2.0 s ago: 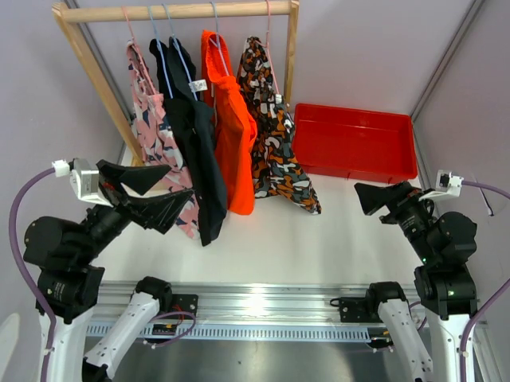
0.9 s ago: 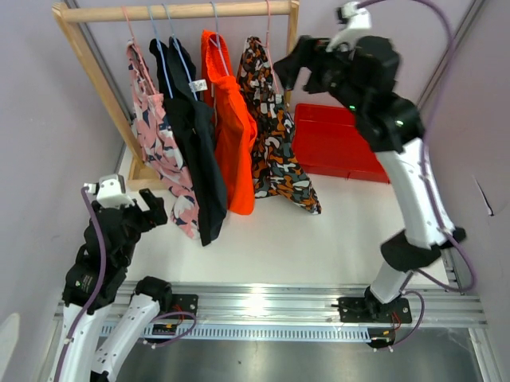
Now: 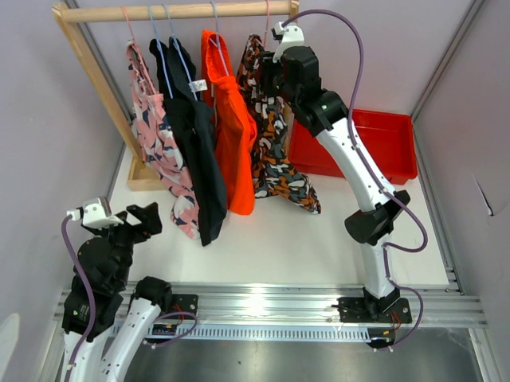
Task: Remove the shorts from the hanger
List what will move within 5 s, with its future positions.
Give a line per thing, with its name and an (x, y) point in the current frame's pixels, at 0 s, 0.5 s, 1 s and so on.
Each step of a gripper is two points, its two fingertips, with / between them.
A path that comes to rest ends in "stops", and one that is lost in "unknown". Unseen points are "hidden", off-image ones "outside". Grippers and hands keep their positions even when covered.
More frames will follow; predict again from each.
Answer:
camouflage shorts: (271, 134) (272, 134) (287, 134) (296, 163) (296, 164) (298, 167) (306, 175) (307, 187) (309, 203) (323, 190) (338, 155)
pink wire hanger: (268, 66) (265, 67) (293, 68) (319, 111) (332, 116) (336, 118) (348, 123) (354, 135) (369, 161) (411, 192) (440, 197)
robot's left gripper: (126, 211)/(155, 202) (126, 212)/(155, 203) (145, 186)/(175, 183) (254, 160)/(284, 180) (304, 209)/(335, 236) (317, 209)/(350, 230) (333, 216)/(333, 216) (325, 280)/(325, 280) (317, 246)/(317, 246) (359, 127)/(359, 127) (353, 55)/(353, 55)
robot's right gripper: (257, 77)/(268, 75) (263, 74)/(263, 74) (293, 69)/(293, 69) (318, 115)/(318, 115) (336, 120)/(336, 120) (337, 127)/(337, 127) (347, 129)/(347, 129) (354, 125)/(354, 125) (363, 158)/(363, 158) (411, 188)/(411, 188) (440, 199)/(440, 199)

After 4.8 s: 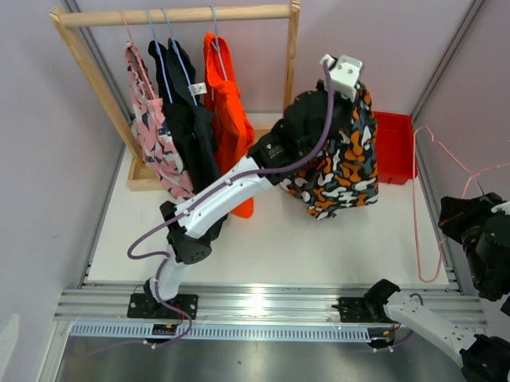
pink wire hanger: (445, 199) (430, 193) (415, 186) (389, 165) (344, 127) (300, 98) (304, 129) (296, 125) (289, 90) (279, 74) (277, 67)
robot's left gripper: (357, 90)/(357, 90) (322, 27)/(322, 27) (320, 92)/(345, 98) (324, 98)/(353, 110) (283, 191)/(308, 209) (207, 205)/(234, 219) (196, 219)/(222, 231) stops
robot's right gripper: (446, 197)/(446, 197) (424, 197)/(424, 198) (408, 192)/(408, 192) (399, 157)/(399, 157) (349, 113)/(349, 113) (299, 97)/(299, 97) (309, 139)/(309, 139) (286, 126)/(286, 126) (288, 86)/(288, 86) (271, 70)/(271, 70) (275, 71)/(275, 71)

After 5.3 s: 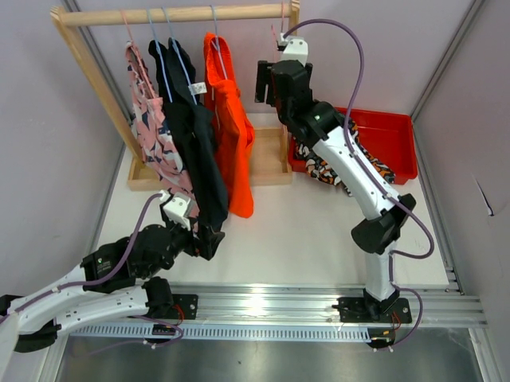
camouflage shorts: (336, 148) (336, 148) (336, 148) (336, 148) (336, 148) (336, 148) (336, 148) (336, 148) (336, 148) (342, 150) (354, 155)
pink wire hanger: (280, 70) (285, 71) (287, 72) (286, 72) (285, 72) (287, 72) (288, 72) (287, 72) (287, 72) (288, 84) (292, 105)
orange shorts: (230, 126) (230, 126) (230, 126) (230, 126) (230, 125) (231, 125) (233, 124) (232, 124) (233, 125) (242, 137) (252, 153)
blue wire hanger: (222, 68) (222, 68) (222, 68) (221, 68) (221, 67) (222, 67) (225, 67) (224, 67) (225, 68) (233, 78) (243, 91)
blue wire hanger: (181, 70) (181, 70) (181, 70) (181, 70) (181, 70) (181, 70) (181, 70) (181, 70) (181, 71) (184, 75) (189, 77)
wooden clothes rack: (189, 99) (189, 99) (189, 99) (189, 99) (189, 99) (189, 99) (189, 99) (189, 99) (189, 99) (195, 104) (208, 111)
red plastic bin: (353, 143) (353, 143) (353, 143) (353, 143) (353, 143) (353, 143) (353, 143) (353, 143) (353, 143) (358, 145) (370, 149)
robot's left gripper: (197, 220)/(223, 233) (198, 220)/(224, 233) (196, 220)/(223, 232) (196, 219)/(222, 232) (195, 219)/(221, 232) (195, 219)/(221, 232) (196, 219)/(222, 232) (196, 219)/(222, 232) (196, 219)/(222, 232) (199, 219)/(226, 232) (208, 191)/(238, 205)
robot's right gripper: (263, 84)/(290, 85) (269, 100)/(308, 99) (216, 91)/(247, 84) (218, 62)/(248, 58) (214, 66)/(236, 63) (221, 50)/(228, 49) (222, 49)/(231, 49) (219, 58)/(226, 57) (220, 58)/(220, 58) (237, 73)/(237, 73) (243, 80)/(243, 80)

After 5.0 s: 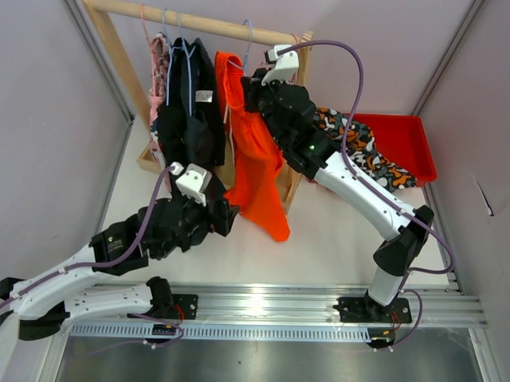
orange shorts: (252, 151) (252, 154) (250, 153) (250, 153) (250, 153) (251, 153) (250, 152) (248, 151) (240, 151) (228, 156) (214, 166)
blue wire hanger: (243, 89) (245, 95) (249, 95) (249, 95) (249, 95) (249, 95) (250, 95) (252, 95) (238, 99) (216, 104) (199, 117)
robot's left gripper: (208, 192)/(238, 206) (200, 173)/(232, 186) (192, 107)/(228, 114) (236, 65)/(269, 72) (242, 91)/(265, 95) (240, 83)/(265, 86) (243, 76)/(263, 79) (253, 81)/(253, 81) (244, 75)/(244, 75) (215, 91)/(215, 91) (200, 103)/(200, 103)
robot's right gripper: (243, 78)/(243, 78) (219, 92)/(252, 85) (257, 103)/(294, 92) (350, 152)/(377, 146) (370, 173)/(394, 171) (365, 181)/(388, 181) (359, 185)/(382, 185) (365, 189)/(388, 190) (327, 190)/(352, 184) (214, 211)/(245, 191) (180, 225)/(214, 204)

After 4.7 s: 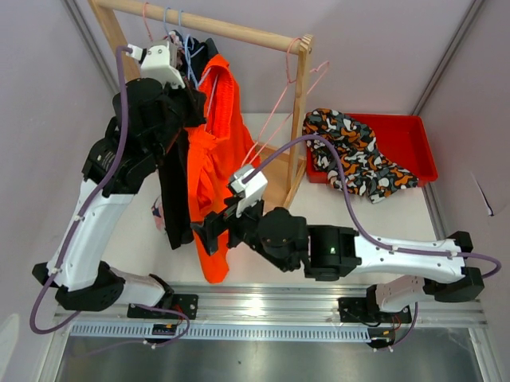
orange shorts: (217, 163) (212, 169) (207, 173) (209, 190) (214, 213) (243, 228) (322, 196) (387, 158) (390, 163) (387, 169) (387, 173)
blue wire hanger: (203, 110) (196, 123) (190, 131) (180, 127) (175, 175) (171, 213) (174, 228) (178, 228) (179, 226) (192, 190) (222, 129)
robot's left gripper: (203, 95)/(203, 95) (196, 108)/(196, 108) (187, 114)/(187, 114) (187, 104)/(187, 104) (190, 117)/(190, 117) (167, 193)/(167, 193) (185, 216)/(185, 216) (185, 214)/(185, 214) (186, 213)/(186, 213) (201, 174)/(201, 174) (233, 106)/(233, 106)
robot's right gripper: (193, 222)/(225, 199) (177, 223)/(204, 207) (187, 231)/(187, 231) (193, 294)/(193, 294) (197, 253)/(197, 253) (240, 194)/(240, 194) (361, 123)/(361, 123) (454, 17)/(454, 17) (434, 47)/(434, 47) (378, 141)/(401, 156) (387, 142)/(413, 158)

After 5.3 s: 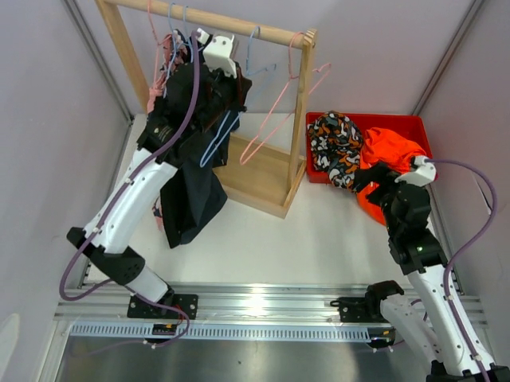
blue wire hanger: (241, 99) (249, 89) (263, 93) (259, 94) (264, 94) (268, 94) (268, 94) (269, 94) (270, 94) (269, 94) (265, 94)
dark grey shorts: (205, 137) (205, 137) (205, 137) (205, 137) (205, 137) (204, 137) (202, 134) (198, 136) (196, 142) (194, 140) (192, 137)
blue wire hanger: (192, 74) (192, 74) (192, 74) (192, 74) (192, 74) (192, 74) (187, 70) (178, 69) (172, 73) (166, 73) (163, 80)
robot's left gripper: (249, 82)/(249, 82) (258, 72)/(258, 72) (236, 73)/(254, 77) (155, 56)/(177, 57) (178, 70)/(196, 70) (196, 78)/(199, 78) (193, 69)/(193, 69) (178, 69)/(178, 69) (179, 79)/(179, 79) (170, 82)/(170, 82) (169, 82)/(169, 82)
robot's right gripper: (358, 170)/(384, 182) (352, 177)/(379, 188) (352, 180)/(378, 191) (350, 182)/(376, 192) (352, 185)/(378, 195) (352, 185)/(378, 195) (350, 183)/(377, 191) (265, 144)/(297, 133) (158, 198)/(193, 177) (171, 168)/(176, 166) (178, 226)/(178, 226)

